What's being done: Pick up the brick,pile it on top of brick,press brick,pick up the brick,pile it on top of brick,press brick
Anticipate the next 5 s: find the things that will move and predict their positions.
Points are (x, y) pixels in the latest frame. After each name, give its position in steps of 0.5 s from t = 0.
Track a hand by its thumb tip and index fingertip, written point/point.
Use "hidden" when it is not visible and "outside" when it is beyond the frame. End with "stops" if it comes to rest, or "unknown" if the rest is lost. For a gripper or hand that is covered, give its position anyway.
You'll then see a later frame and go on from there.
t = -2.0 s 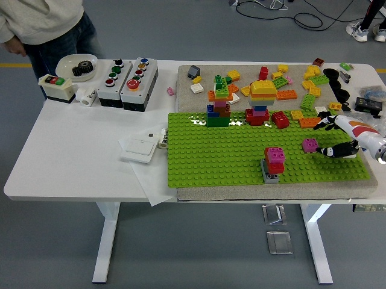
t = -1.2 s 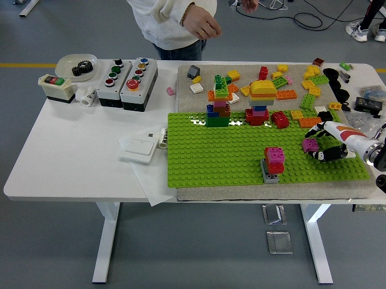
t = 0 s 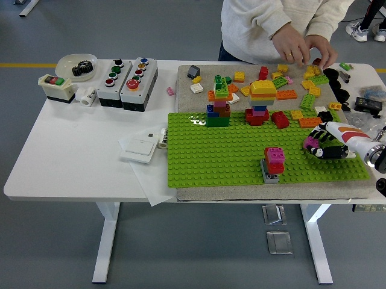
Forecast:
pink square brick: (311, 143) (312, 129) (290, 126) (282, 139) (279, 147) (279, 149) stops
black square brick: (325, 117) (325, 117) hidden hidden hidden hidden (315, 155) stops
five-fingered robot hand: (308, 148)/(309, 135) (309, 133)/(311, 122) (288, 132)/(287, 117) (280, 144)/(277, 130) (278, 152)/(273, 137) (279, 155)/(274, 140) (276, 157)/(272, 141) (277, 157)/(274, 141) (278, 157)/(275, 142) (278, 159)/(276, 142) (280, 165)/(273, 140)
human hand on the left: (307, 57)/(306, 64) (316, 87)/(314, 99) (330, 107)/(326, 116) (332, 114)/(327, 122) (325, 131)/(319, 141) (321, 140)/(315, 152) (284, 13)/(282, 22) (215, 30)/(213, 40) (174, 51)/(160, 56) (160, 61)/(139, 62) (162, 62)/(139, 63)
human hand on the right: (306, 55)/(320, 67) (318, 73)/(324, 84) (322, 70)/(329, 84) (325, 98)/(335, 110) (321, 107)/(334, 121) (318, 105)/(332, 122) (327, 101)/(336, 120) (341, 52)/(350, 65) outside outside outside

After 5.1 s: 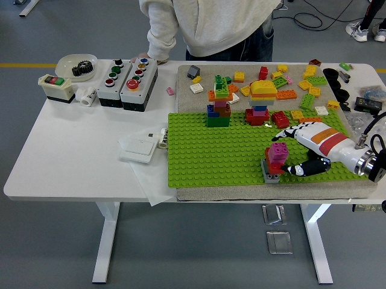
black square brick: (315, 155) (315, 155) (315, 155) (315, 155) (315, 155) (315, 155) (315, 155) (315, 155) (314, 154) (309, 148) (299, 147)
five-fingered robot hand: (281, 167)/(272, 140) (283, 169)/(273, 119) (280, 157)/(277, 129) (279, 163)/(278, 141) (280, 165)/(279, 145) (280, 167)/(280, 147) stops
human hand on the right: outside outside outside outside outside outside outside outside (306, 90)/(319, 100) (300, 149)/(315, 148) (287, 148)/(306, 147)

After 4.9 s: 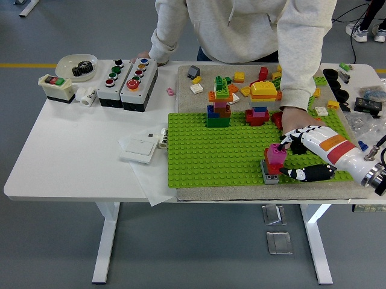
five-fingered robot hand: (280, 170)/(279, 149) (280, 167)/(280, 147) (280, 160)/(281, 140) (284, 140)/(288, 119) (292, 120)/(300, 98) (304, 109)/(314, 93) (310, 105)/(315, 97) (314, 96)/(319, 95) (324, 77)/(325, 95) (364, 80)/(350, 100) (370, 109)/(362, 121)
human hand on the right: (287, 148)/(305, 147) (289, 146)/(308, 146) (288, 145)/(308, 144) (282, 108)/(295, 108) (251, 52)/(263, 53) (247, 63)/(266, 63) (250, 64)/(268, 63) (250, 64)/(268, 63) (250, 64)/(268, 63) (249, 63)/(268, 63) (254, 59)/(272, 60)

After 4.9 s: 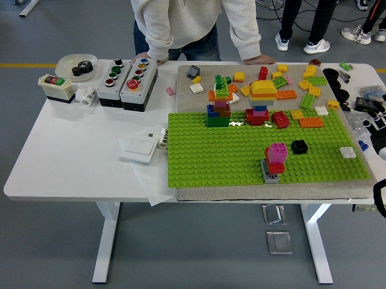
small dark green brick: (227, 80) (227, 80) (227, 80) (227, 80) (227, 80) (227, 80) (227, 80) (227, 80) (227, 80) (231, 78) (294, 67)
flat yellow brick: (315, 92) (315, 92) hidden (314, 91) (313, 88) (266, 23) (277, 68) (257, 70) (251, 77) (246, 81) (246, 81)
five-fingered robot hand: (371, 112)/(364, 122) (366, 97)/(350, 112) (362, 97)/(341, 105) (362, 97)/(341, 105) (363, 98)/(347, 112) (360, 99)/(346, 115) (359, 99)/(346, 116) (359, 98)/(345, 114) (358, 92)/(342, 106) (356, 92)/(341, 108) (357, 91)/(341, 105)
human hand on the right: (246, 63)/(267, 63) (288, 61)/(299, 66) (294, 105)/(308, 112) (307, 92)/(316, 99) (306, 89)/(320, 95) (269, 22)/(261, 27) (281, 65)/(280, 74) (261, 66)/(262, 74) (252, 72)/(254, 80) (232, 80)/(238, 82) (287, 67)/(300, 71)

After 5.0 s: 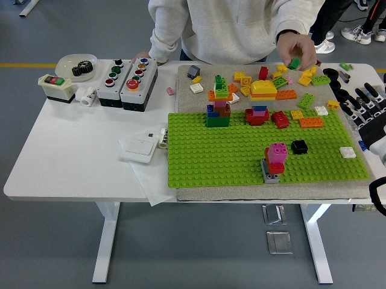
black square brick: (299, 147) (292, 133) (290, 127) (290, 127) (284, 113) (277, 99) stops
small dark green brick: (294, 63) (299, 114) (303, 143) (304, 149) stops
five-fingered robot hand: (356, 90)/(341, 105) (358, 102)/(341, 105) (349, 106)/(338, 98) (338, 107)/(337, 92) (334, 120)/(340, 97) (332, 140)/(337, 108) (324, 153)/(321, 119) (319, 157)/(314, 123) (323, 150)/(326, 117) (331, 137)/(348, 119) (338, 129)/(360, 121)
human hand on the right: (287, 63)/(300, 68) (292, 113)/(305, 117) (296, 143)/(309, 142) (288, 137)/(304, 139) (277, 110)/(292, 120) (271, 92)/(283, 105) (269, 92)/(282, 106) (270, 93)/(284, 109) (270, 93)/(285, 111) (270, 93)/(285, 109) (295, 99)/(306, 110)

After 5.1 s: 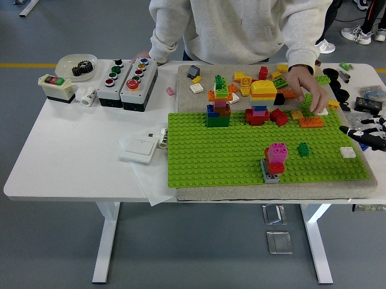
five-fingered robot hand: (340, 128)/(361, 122) (331, 132)/(349, 112) (319, 154)/(323, 122) (321, 161)/(315, 123) (321, 162)/(315, 124) (320, 163)/(311, 126) (315, 166)/(304, 130) (311, 163)/(298, 132) (307, 165)/(296, 136) (305, 163)/(296, 137) (304, 163)/(296, 138)
human hand on the right: (301, 100)/(311, 111) (300, 138)/(315, 154) (301, 147)/(319, 150) (301, 149)/(317, 152) (300, 143)/(309, 155) (299, 116)/(318, 125) (273, 91)/(293, 105) (267, 87)/(286, 103) stops

